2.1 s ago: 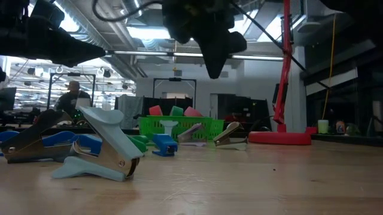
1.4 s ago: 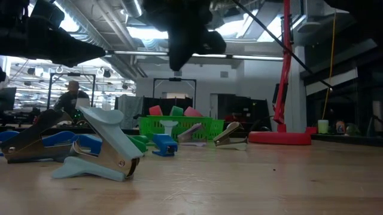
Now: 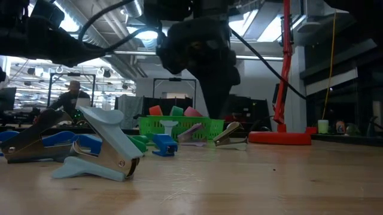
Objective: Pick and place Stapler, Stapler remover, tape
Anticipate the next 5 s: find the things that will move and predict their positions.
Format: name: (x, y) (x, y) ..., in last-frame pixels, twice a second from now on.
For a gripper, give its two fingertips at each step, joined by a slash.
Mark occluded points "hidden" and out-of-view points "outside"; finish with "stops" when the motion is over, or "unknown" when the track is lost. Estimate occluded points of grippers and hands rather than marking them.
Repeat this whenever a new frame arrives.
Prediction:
cream staple remover: (230, 136) (230, 136) (230, 136) (230, 136) (230, 136) (230, 136) (230, 136) (230, 136) (230, 135) (225, 104) (208, 69)
robot's right gripper: (214, 119)/(214, 119) (189, 117)/(190, 117) (187, 118)/(189, 118) (187, 119)/(202, 118) (205, 122)/(220, 118) (214, 132)/(219, 128) (204, 129)/(218, 131) (216, 151)/(227, 149) (220, 151)/(224, 150) (217, 121)/(219, 121) (199, 77)/(202, 77)

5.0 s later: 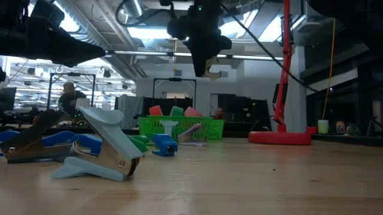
cream staple remover: (208, 69) (204, 80) (202, 94) hidden hidden hidden hidden hidden hidden hidden hidden
robot's right gripper: (199, 77)/(202, 77) (198, 86)/(202, 86) (198, 97)/(202, 97) (201, 100)/(206, 100) (197, 100)/(211, 100) (189, 96)/(207, 101) (172, 83)/(190, 91) (165, 71)/(181, 80) (159, 91)/(168, 93) (168, 97)/(175, 94) (188, 107)/(191, 101)

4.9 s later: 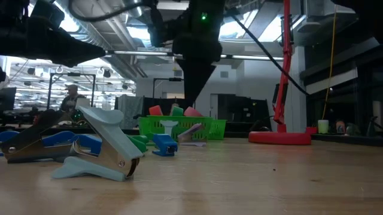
pink staple remover: (191, 135) (192, 135) (192, 135) (192, 135) (206, 134) (208, 121) (207, 104) (205, 88) hidden hidden hidden
robot's right gripper: (188, 106)/(191, 100) (183, 112)/(188, 108) (185, 142)/(187, 134) (192, 143)/(192, 140) (208, 141)/(208, 139) (205, 112)/(205, 111) (207, 85)/(208, 84) (202, 92)/(205, 93) (199, 93)/(203, 93) (202, 94)/(210, 94) (201, 94)/(209, 94)

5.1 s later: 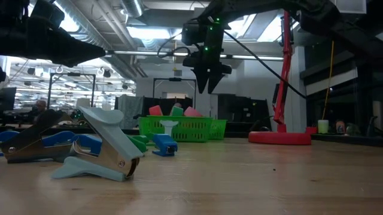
robot's right gripper: (200, 93)/(209, 94) (194, 90)/(203, 93) (184, 82)/(191, 86) (179, 71)/(184, 76) (178, 59)/(180, 67) (182, 48)/(175, 59) (173, 104)/(171, 105) (155, 106)/(172, 108) (144, 101)/(162, 107) (118, 87)/(138, 97) (129, 94)/(148, 102)

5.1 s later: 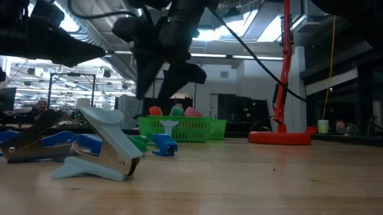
pale blue staple remover: (169, 132) (169, 132) (169, 132) (169, 132) (169, 132) (169, 132) (169, 132) (171, 132) (175, 132) stops
robot's right gripper: (139, 99)/(158, 106) (153, 104)/(170, 106) (159, 107)/(176, 108) (153, 105)/(172, 108) (141, 99)/(162, 106) (141, 105)/(164, 112) (154, 129)/(177, 132) (156, 136)/(178, 139) (163, 132)/(184, 134) (163, 126)/(184, 127) (169, 130)/(190, 130)

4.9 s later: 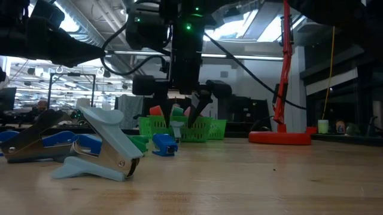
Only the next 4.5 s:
pale blue staple remover: (177, 132) (177, 132) (182, 111) (187, 91) (199, 82) hidden hidden hidden hidden hidden
robot's right gripper: (168, 126)/(189, 127) (170, 135)/(190, 135) (173, 136)/(177, 136) (174, 92)/(179, 92) (197, 84)/(201, 84) (206, 94)/(213, 93) (203, 95)/(222, 93) (186, 86)/(212, 86) (170, 65)/(203, 73) (156, 45)/(186, 63)

